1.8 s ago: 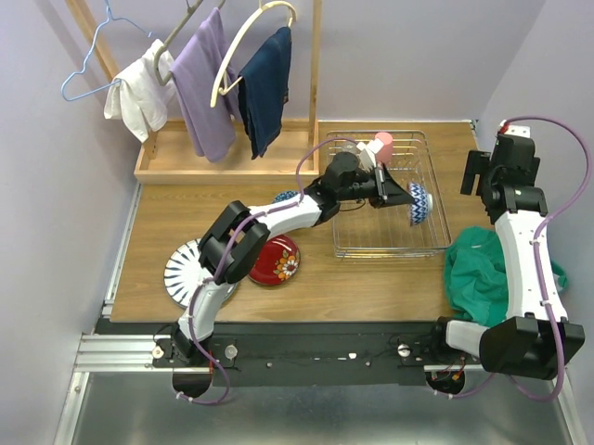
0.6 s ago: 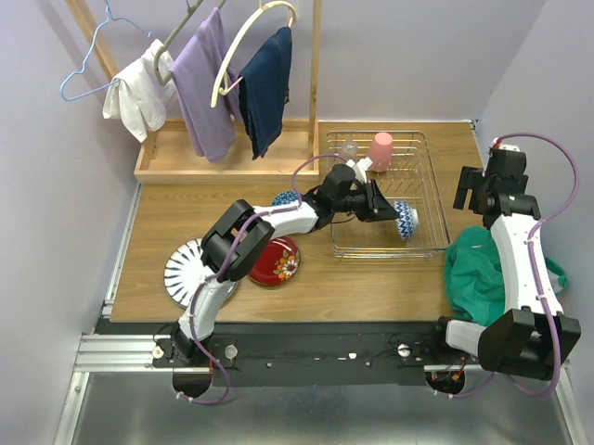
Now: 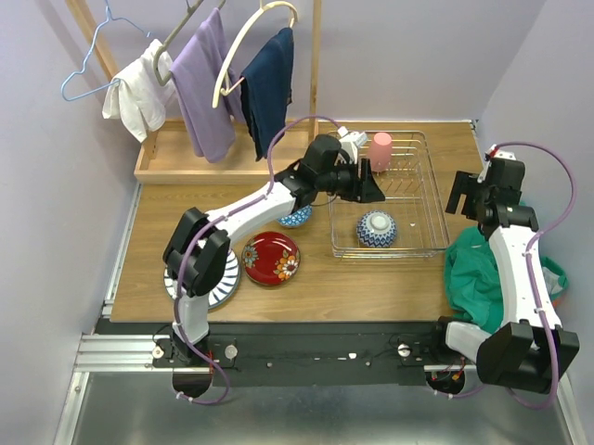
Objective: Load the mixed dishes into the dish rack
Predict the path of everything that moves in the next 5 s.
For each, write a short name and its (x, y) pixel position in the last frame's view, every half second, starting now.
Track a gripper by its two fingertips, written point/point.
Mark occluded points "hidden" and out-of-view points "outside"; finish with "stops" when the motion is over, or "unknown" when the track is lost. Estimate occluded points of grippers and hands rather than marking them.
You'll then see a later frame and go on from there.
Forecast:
blue and white zigzag bowl: (377, 229) (377, 229) (377, 229) (377, 229) (377, 229) (377, 229) (364, 228) (357, 228) stops
red patterned bowl with blue interior: (294, 212) (293, 212) (291, 211) (289, 208) (287, 205) (292, 188) (299, 182) (339, 176) (396, 193) (427, 224) (427, 215)
robot's left gripper: (371, 193)/(382, 196) (295, 194)/(303, 205) (291, 208)/(297, 220) (299, 225)/(300, 227) (300, 220)/(300, 220) (302, 201)/(302, 201) (302, 197)/(302, 197) (335, 180)/(335, 180) (411, 201)/(411, 201) (433, 219)/(433, 219) (433, 209)/(433, 209)
robot's right gripper: (455, 204)/(489, 212) (435, 198)/(466, 204) (434, 197)/(464, 204) (435, 200)/(458, 205) (410, 215)/(410, 215) (399, 222)/(399, 222) (376, 215)/(376, 215) (402, 191)/(402, 191) (447, 200)/(478, 205) (464, 209)/(495, 218) (467, 214)/(497, 224)

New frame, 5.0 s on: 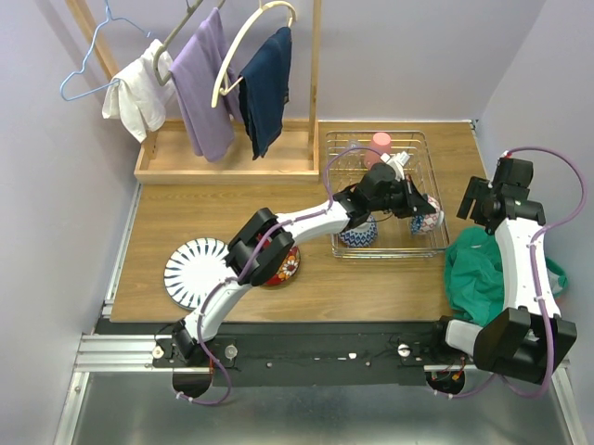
red patterned bowl with blue interior: (427, 215) (423, 216) (408, 221) (396, 225) stops
red floral plate: (272, 259) (272, 259) (272, 259) (272, 259) (272, 259) (272, 259) (271, 258) (268, 252) (267, 243) (271, 235) (276, 229)
robot's left gripper: (433, 209)/(433, 209) (425, 204)/(425, 204) (398, 204)/(405, 202) (374, 188)/(384, 192) (273, 209)/(280, 221) (247, 229)/(254, 241) (254, 231)/(260, 240) (256, 230)/(256, 230) (255, 216)/(255, 216) (261, 211)/(261, 211) (266, 204)/(266, 204)
robot's right gripper: (467, 214)/(497, 224) (465, 217)/(495, 226) (454, 216)/(482, 227) (439, 210)/(464, 221) (425, 192)/(449, 201) (387, 188)/(414, 186) (389, 184)/(416, 180) (388, 182)/(414, 178) (347, 191)/(360, 179) (298, 225)/(302, 202) (291, 212)/(292, 207)

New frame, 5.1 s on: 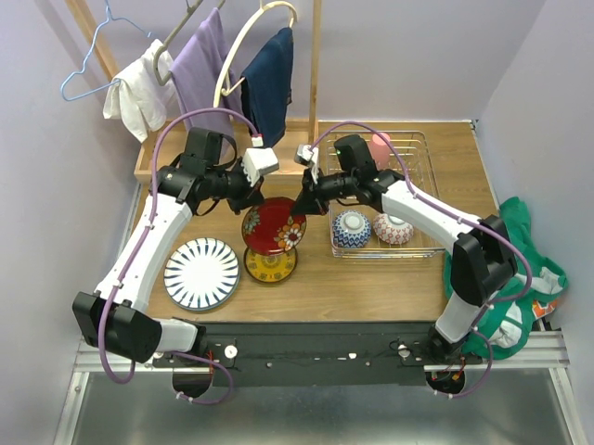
red floral plate: (274, 226) (281, 214) hidden hidden hidden (413, 173) stops
yellow patterned plate: (270, 259) (270, 259) (270, 259) (270, 259) (270, 259) (270, 259) (270, 259) (270, 259) (272, 263) (279, 252) (289, 234)
robot's left gripper: (266, 200)/(266, 200) (264, 130)/(275, 142) (309, 173)/(316, 187) (303, 180)/(310, 194) (298, 180)/(305, 194) (288, 205)/(296, 220) (280, 223)/(287, 237) (270, 225)/(276, 237) (271, 241)/(273, 249) (272, 243)/(272, 243) (280, 210)/(280, 210)
robot's right gripper: (291, 210)/(291, 210) (333, 171)/(333, 171) (444, 147)/(444, 147) (439, 160)/(439, 160) (432, 165)/(432, 165) (422, 165)/(432, 165) (407, 153)/(440, 154) (388, 181)/(420, 173) (392, 186)/(423, 180) (384, 190)/(408, 181) (342, 202)/(355, 186)

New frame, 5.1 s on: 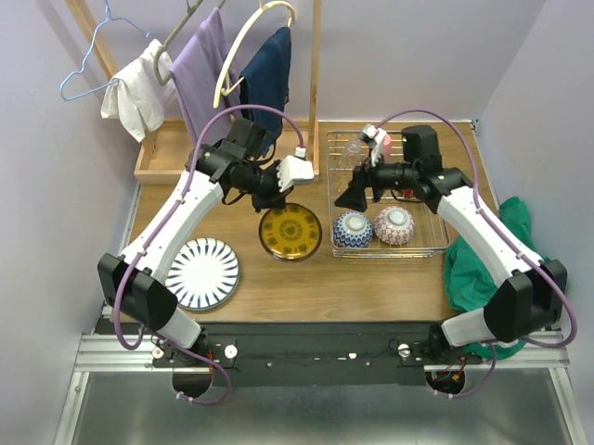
yellow patterned plate: (291, 232) (305, 212) (310, 206) (333, 188) (394, 157) (404, 156) hidden hidden hidden (402, 170) (403, 172)
robot's left gripper: (285, 205)/(285, 205) (299, 186)/(299, 186) (303, 178)/(304, 180) (301, 128)/(309, 142) (310, 152)/(316, 166) (308, 165)/(314, 179) (303, 176)/(309, 190) (303, 179)/(308, 193) (304, 179)/(310, 193) (296, 207)/(299, 221) (280, 232)/(281, 247)
robot's right gripper: (336, 201)/(348, 185) (324, 200)/(333, 183) (326, 190)/(326, 190) (353, 175)/(353, 175) (414, 152)/(414, 152) (425, 151)/(425, 151) (420, 156)/(420, 156) (419, 146)/(419, 146) (420, 155)/(420, 155) (415, 164)/(415, 164) (408, 169)/(415, 167)

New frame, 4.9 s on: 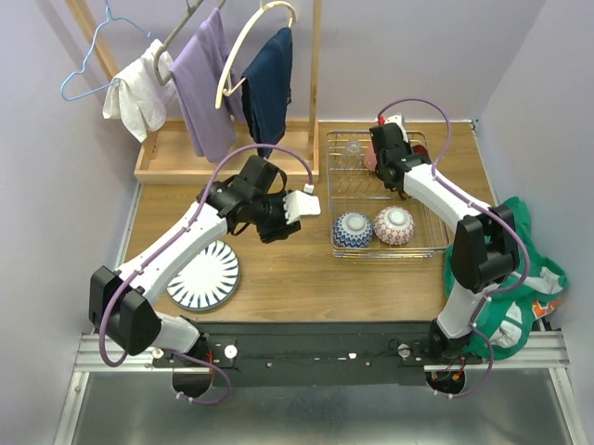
white plate with blue stripes: (201, 273) (201, 273) (201, 273) (201, 273) (201, 273) (203, 262) (212, 266) (219, 270) stops
robot's left gripper: (285, 222)/(287, 238) (255, 255)/(256, 271) (211, 247)/(215, 263) (192, 224)/(202, 246) (198, 243)/(198, 245) (196, 228)/(196, 228) (203, 230)/(203, 230) (217, 235)/(217, 235) (210, 230)/(214, 239) (195, 255)/(195, 255) (193, 277)/(193, 277)
robot's right gripper: (411, 167)/(414, 166) (407, 164)/(430, 158) (385, 194)/(416, 181) (381, 204)/(410, 191) (360, 201)/(385, 189) (295, 206)/(313, 189) (251, 239)/(259, 220) (243, 247)/(252, 228) (234, 247)/(246, 227) (237, 253)/(250, 232) (240, 254)/(253, 233)

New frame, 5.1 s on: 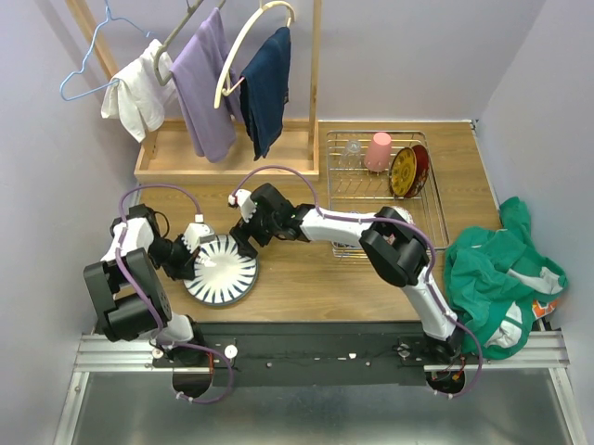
white plate with blue stripes: (219, 270) (219, 269) (221, 268) (233, 265) (233, 265) (235, 264) (236, 260) (234, 262) stops
robot's left gripper: (194, 277)/(194, 277) (201, 270)/(201, 270) (198, 251)/(203, 256) (190, 224)/(200, 233) (208, 233)/(216, 242) (219, 237)/(219, 237) (218, 234)/(218, 234) (216, 230)/(219, 235) (204, 201)/(215, 214) (201, 227)/(216, 238) (207, 241)/(216, 247)
robot's right gripper: (240, 253)/(254, 232) (242, 253)/(255, 236) (247, 241)/(247, 241) (250, 233)/(250, 233) (248, 230)/(248, 230) (245, 227)/(245, 227) (238, 249)/(241, 235) (242, 251)/(242, 251) (249, 237)/(249, 237) (257, 251)/(270, 234) (255, 248)/(270, 234)

